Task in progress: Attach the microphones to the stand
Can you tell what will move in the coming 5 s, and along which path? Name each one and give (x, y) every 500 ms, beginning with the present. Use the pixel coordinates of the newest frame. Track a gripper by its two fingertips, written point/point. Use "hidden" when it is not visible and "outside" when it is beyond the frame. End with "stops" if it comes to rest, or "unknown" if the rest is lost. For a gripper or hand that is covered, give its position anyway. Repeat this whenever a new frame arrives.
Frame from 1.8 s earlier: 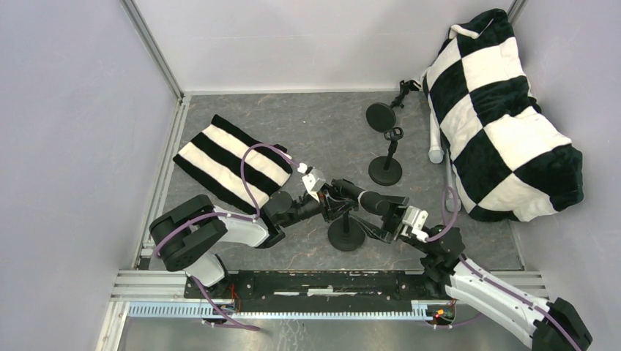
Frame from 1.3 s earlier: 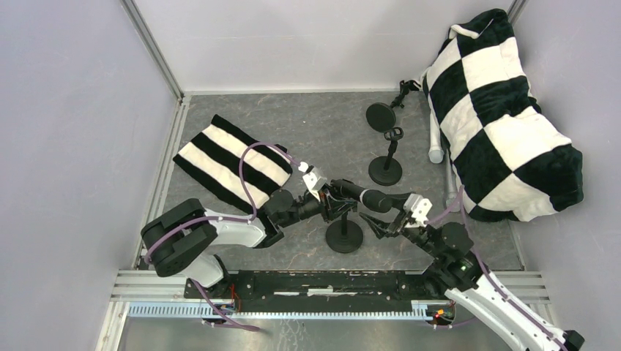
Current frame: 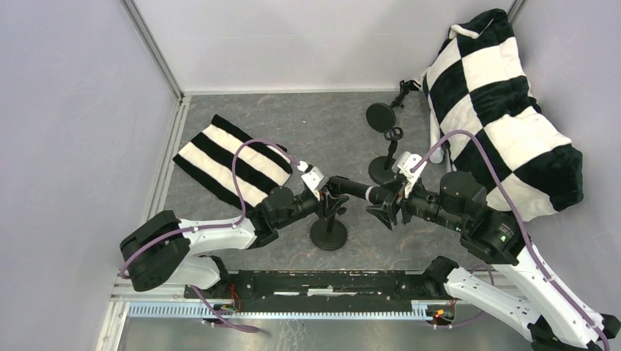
black microphone: (361, 190) (361, 189) (359, 186) (353, 181) (344, 178) (339, 176) (337, 176) (340, 184) (343, 184) (340, 150) (337, 114)
black round-base microphone stand: (329, 222) (327, 221) (325, 218) (323, 215) (320, 214) (320, 214) (320, 214) (323, 219) (323, 219) (325, 187) (326, 153)
robot's left gripper: (343, 191)/(348, 196) (343, 190)/(348, 195) (343, 187)/(347, 192) (338, 183)/(343, 187) (337, 182)/(342, 187) (335, 182)/(340, 186) (334, 182)/(339, 186) (338, 189)/(343, 194) (337, 187)/(343, 192) (332, 177)/(337, 181) (328, 119)/(334, 123)
robot's right gripper: (366, 207)/(380, 186) (365, 202)/(375, 188) (363, 198)/(372, 186) (356, 193)/(366, 181) (346, 189)/(355, 177) (340, 186)/(349, 174) (336, 184)/(345, 172) (342, 195)/(354, 175) (370, 205)/(384, 181) (375, 202)/(391, 182) (369, 204)/(385, 186)

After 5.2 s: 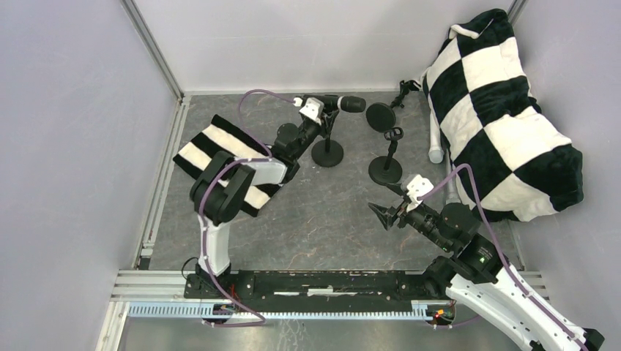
black microphone: (336, 102) (333, 94) (330, 89) stops
black round-base microphone stand: (327, 142) (328, 130) (326, 122) stops
black round-base microphone stand: (387, 161) (387, 161) (387, 161) (387, 161) (387, 161) (387, 161) (387, 161) (385, 162) (360, 175) (329, 190) (320, 195)
robot's left gripper: (333, 106)/(338, 109) (331, 90)/(336, 94) (317, 103)/(336, 115) (291, 133)/(313, 137) (263, 172)/(285, 172) (255, 188)/(278, 189) (256, 190)/(279, 190) stops
robot's right gripper: (369, 203)/(385, 185) (368, 200)/(386, 183) (371, 196)/(389, 181) (381, 189)/(402, 180) (388, 161)/(411, 156) (387, 146)/(409, 143) (385, 154)/(402, 149) (383, 150)/(393, 146) (367, 155)/(373, 152) (314, 185)/(319, 178) (325, 189)/(341, 174)

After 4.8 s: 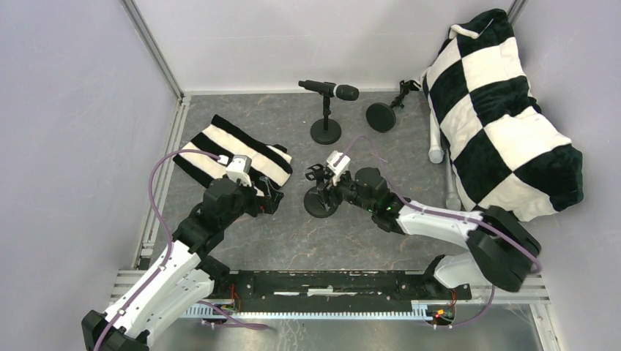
white microphone: (435, 136) (435, 136) (435, 136) (435, 136) (435, 136) (431, 137) (417, 140) (403, 168) (382, 190) (369, 194) (375, 170)
robot's right gripper: (311, 191)/(324, 175) (357, 183)/(377, 172) (411, 150)/(434, 151) (425, 141)/(447, 144) (425, 135)/(445, 136) (424, 144)/(443, 145) (416, 145)/(427, 145) (397, 182)/(408, 181) (376, 205)/(385, 200) (368, 215)/(378, 205) (374, 202)/(381, 196)

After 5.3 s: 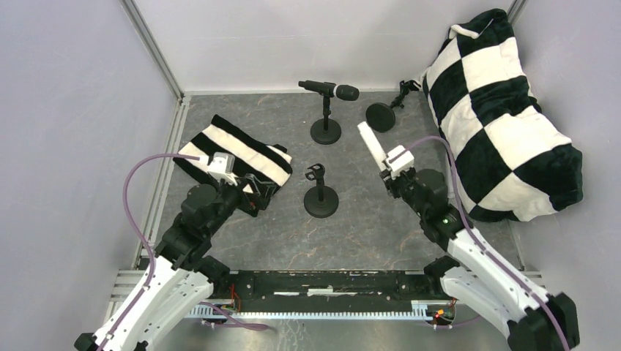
white microphone: (379, 155) (362, 159) (331, 174) (321, 178) (319, 174) (319, 174) (314, 166) (310, 156) (314, 154) (316, 156) (334, 160)
robot's left gripper: (250, 179)/(275, 182) (252, 144)/(277, 151) (265, 150)/(284, 167) (283, 163)/(299, 180) (299, 180)/(313, 199) (304, 187)/(310, 196) (297, 179)/(304, 188) (291, 170)/(300, 177) (305, 170)/(312, 178) (308, 173)/(314, 181) (309, 175)/(315, 183)
robot's right gripper: (382, 172)/(391, 166) (353, 163)/(362, 153) (335, 173)/(337, 165) (328, 171)/(327, 167) (320, 168)/(318, 164) (320, 171)/(318, 167) (333, 174)/(335, 163) (350, 162)/(378, 143) (319, 163)/(336, 153) (308, 152)/(320, 148) (302, 150)/(307, 147)

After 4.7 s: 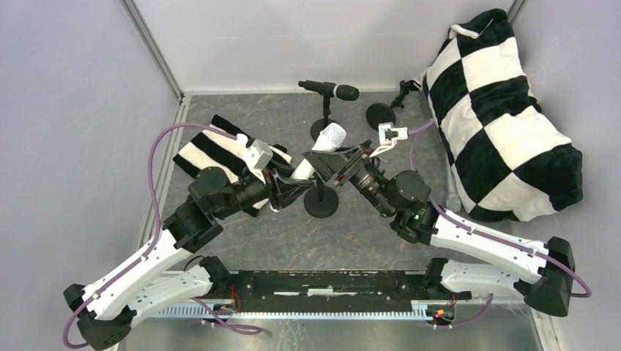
black round-base microphone stand: (320, 195) (320, 195) (320, 195) (320, 195) (320, 195) (321, 195) (324, 198) (327, 201) (331, 204) stops
white microphone: (316, 156) (343, 162) (369, 168) (390, 173) (386, 172) (382, 171) (377, 175) (371, 179) (363, 181) (355, 180) (351, 178)
robot's left gripper: (308, 173)/(314, 182) (309, 175)/(315, 183) (297, 171)/(316, 186) (304, 192)/(323, 205) (309, 187)/(328, 196) (317, 174)/(336, 180) (325, 174)/(332, 177) (328, 177)/(334, 180) (343, 188)/(347, 193) (345, 190)/(349, 196) (347, 192)/(350, 198)
robot's right gripper: (306, 150)/(316, 147) (305, 153)/(309, 150) (362, 149)/(369, 147) (384, 161)/(394, 159) (381, 160)/(393, 157) (372, 159)/(384, 155) (371, 158)/(383, 153) (360, 167)/(372, 158) (346, 175)/(357, 164) (337, 176)/(347, 163) (335, 173)/(345, 162)

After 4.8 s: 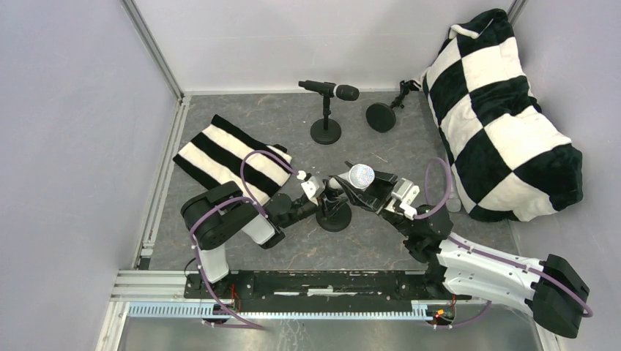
white microphone: (352, 179) (348, 177) (344, 170) (340, 166) (338, 167) (338, 169) (342, 174) (349, 182) (356, 190) stops
robot's right gripper: (336, 174)/(346, 162) (333, 173)/(341, 161) (324, 164)/(333, 153) (326, 167)/(334, 156) (323, 168)/(330, 158) (323, 171)/(330, 161) (323, 173)/(331, 162) (337, 188)/(344, 176) (342, 192)/(350, 181) (344, 193)/(352, 182) (343, 200)/(353, 184)

